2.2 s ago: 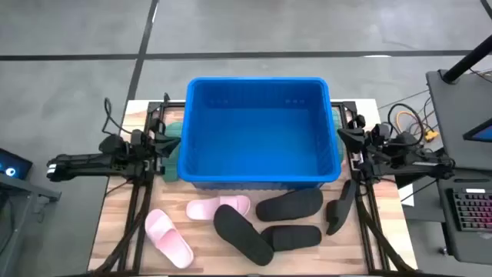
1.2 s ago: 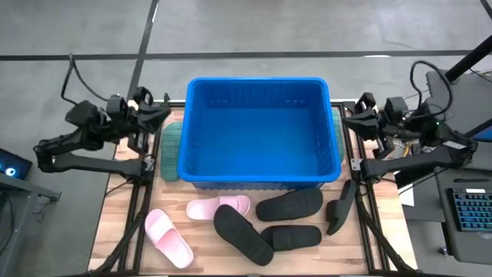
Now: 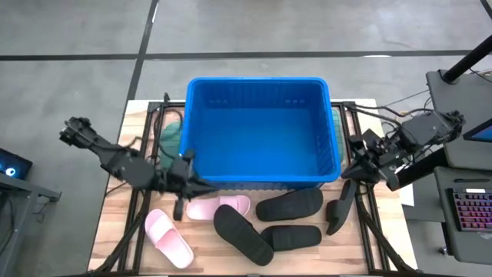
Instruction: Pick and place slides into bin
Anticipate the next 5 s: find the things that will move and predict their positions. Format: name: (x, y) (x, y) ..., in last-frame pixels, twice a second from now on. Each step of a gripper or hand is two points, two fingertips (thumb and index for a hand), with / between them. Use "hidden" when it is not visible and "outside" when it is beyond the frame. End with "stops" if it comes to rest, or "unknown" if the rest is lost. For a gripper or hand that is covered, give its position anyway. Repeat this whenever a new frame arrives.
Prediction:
robot's left gripper: (220, 190)/(220, 190) (244, 223)/(244, 223) (226, 245)/(226, 245) (225, 257)/(225, 257) (226, 269)/(226, 269) (234, 254)/(232, 264) (240, 242)/(234, 256) (241, 237)/(234, 250) (240, 236)/(232, 248) (254, 230)/(246, 241) (253, 219)/(246, 230)
robot's right gripper: (341, 179)/(341, 178) (344, 211)/(344, 211) (327, 245)/(327, 245) (311, 275)/(311, 274) (307, 275)/(307, 275) (307, 275)/(307, 275) (307, 271)/(307, 269) (308, 268)/(307, 261) (305, 267)/(305, 256) stops

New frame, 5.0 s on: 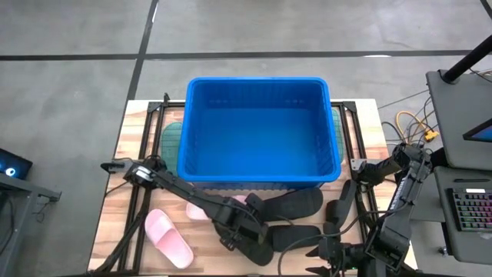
robot's left gripper: (253, 219)/(246, 230) (253, 217)/(246, 228) (253, 217)/(245, 228) (250, 218)/(242, 228) (247, 221)/(239, 231) (245, 221)/(237, 231) (245, 221)/(237, 231) (244, 222)/(238, 232) (243, 222)/(237, 233) (241, 225)/(238, 230) (241, 226)/(241, 226)

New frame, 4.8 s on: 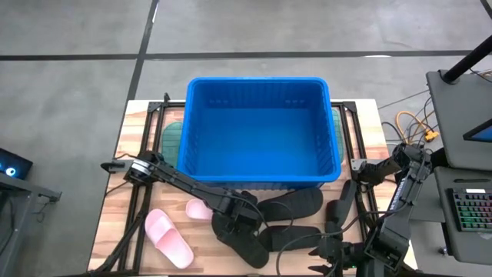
robot's left gripper: (240, 225)/(239, 228) (243, 226)/(242, 226) (244, 223)/(243, 226) (248, 220)/(242, 232) (249, 216)/(241, 231) (250, 221)/(240, 233) (250, 222)/(241, 234) (248, 226)/(239, 238) (247, 225)/(240, 233) (244, 228)/(239, 235) (247, 228)/(242, 237)

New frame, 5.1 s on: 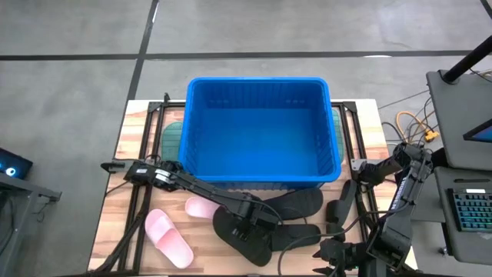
black slide sandal: (241, 235) (241, 235) (241, 235) (241, 235) (236, 229) (235, 224) (237, 223) (237, 223) (237, 222) (236, 224) (235, 227)
robot's left gripper: (250, 229)/(243, 238) (254, 231)/(247, 240) (250, 230)/(246, 235) (251, 229)/(249, 232) (244, 221)/(244, 221) (243, 221)/(243, 221) (256, 223)/(255, 226) (258, 212)/(253, 227) (255, 213)/(250, 228) (252, 216)/(247, 231) (249, 222)/(246, 231)

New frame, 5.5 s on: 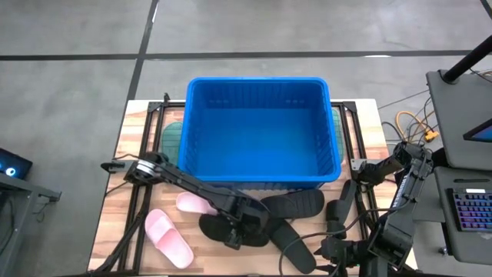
black slide sandal: (234, 230) (234, 223) (248, 219) (288, 197) (307, 170) (315, 150) (317, 125) (310, 106) (298, 87) (285, 76) (293, 90)
robot's left gripper: (247, 227)/(245, 232) (249, 225)/(247, 229) (261, 222)/(259, 227) (290, 189)/(289, 196) (309, 178)/(309, 184) (311, 151)/(311, 157) (315, 120)/(315, 125) (307, 99)/(307, 104) (295, 85)/(295, 90) (287, 75)/(287, 80) (297, 90)/(297, 94)
robot's right gripper: (315, 268)/(314, 255) (320, 275)/(319, 262) outside/(337, 272) outside/(338, 274) outside/(339, 275) (347, 239)/(347, 239) (342, 194)/(342, 194) (326, 160)/(327, 160) (328, 120)/(328, 120) (338, 96)/(338, 96) (331, 99)/(332, 99)

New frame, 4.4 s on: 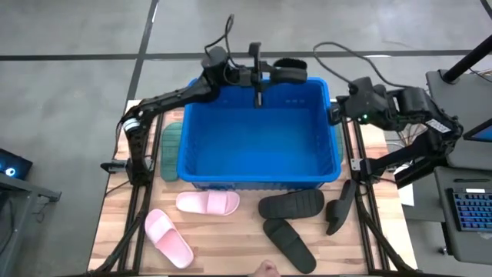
black slide sandal: (284, 73) (292, 88) (297, 98) (299, 107) stops
human hand: (272, 266)/(268, 262) (281, 264)/(281, 259) (276, 265)/(276, 260) (284, 268)/(284, 264) (286, 272)/(285, 268) (286, 275)/(283, 273) (283, 275)/(280, 275) outside (281, 273)/(278, 270) (278, 268)/(276, 264) (274, 264)/(273, 259)
robot's left gripper: (285, 73)/(285, 78) (295, 88)/(295, 92) (298, 97)/(298, 100) (301, 105)/(301, 109) (303, 111)/(303, 115) (303, 112)/(303, 116) (300, 114)/(300, 118) (300, 110)/(300, 114) (300, 108)/(301, 112) (300, 111)/(300, 114) (299, 113)/(299, 116)
robot's right gripper: (337, 98)/(337, 98) (333, 97)/(333, 97) (331, 107)/(331, 106) (334, 109)/(334, 109) (332, 112)/(332, 112) (329, 112)/(329, 112) (320, 117)/(321, 117) (316, 120)/(316, 120) (316, 121)/(316, 121) (309, 128)/(309, 128) (308, 129)/(309, 129)

